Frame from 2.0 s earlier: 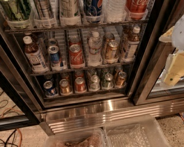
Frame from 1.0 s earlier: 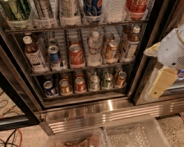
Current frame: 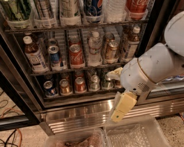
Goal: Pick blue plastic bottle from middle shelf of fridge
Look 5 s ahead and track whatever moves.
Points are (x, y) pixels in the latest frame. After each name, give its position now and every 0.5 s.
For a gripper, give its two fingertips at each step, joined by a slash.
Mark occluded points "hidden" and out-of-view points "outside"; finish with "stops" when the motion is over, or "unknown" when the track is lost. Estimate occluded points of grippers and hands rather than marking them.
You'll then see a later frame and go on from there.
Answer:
robot gripper with yellow fingers: (108, 123)/(107, 75) (96, 121)/(96, 76) (84, 119)/(86, 77) (67, 118)/(74, 75) (60, 115)/(71, 72) (58, 111)/(72, 69) (52, 108)/(70, 69) (40, 100)/(64, 65) (28, 94)/(58, 61) (24, 91)/(55, 59) (20, 92)/(51, 59)

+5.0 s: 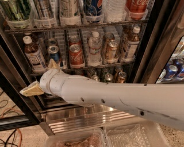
robot gripper with yellow fingers: (20, 92)/(51, 59) (14, 100)/(47, 67) (7, 102)/(44, 72) (7, 97)/(46, 70) (8, 95)/(47, 69) (9, 92)/(49, 68) (10, 91)/(52, 68) (15, 86)/(53, 68) (16, 83)/(49, 67) (18, 78)/(45, 65) (21, 75)/(44, 64)

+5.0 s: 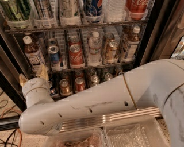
tea bottle with blue label: (35, 56) (35, 56) (35, 56) (34, 56) (33, 55) (32, 55) (32, 55) (32, 55) stops
robot gripper with yellow fingers: (21, 75)/(44, 64) (24, 71)/(46, 62) (24, 68)/(45, 60) (24, 65)/(45, 57) (24, 63)/(44, 55) (27, 61)/(43, 55) stops

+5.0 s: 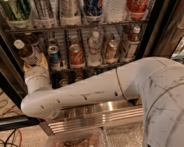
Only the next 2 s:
tea bottle with blue label: (31, 55) (31, 55) (30, 55) (29, 60) (30, 69)
tea bottle with blue label: (36, 48) (36, 49) (35, 50) (34, 54) (34, 55)
tea bottle with blue label: (41, 41) (41, 41) (40, 42) (39, 45) (38, 47)
robot gripper with yellow fingers: (26, 61)/(43, 53) (26, 61)/(43, 53) (25, 61)/(43, 51) (25, 66)/(43, 55) (27, 77)/(45, 65)

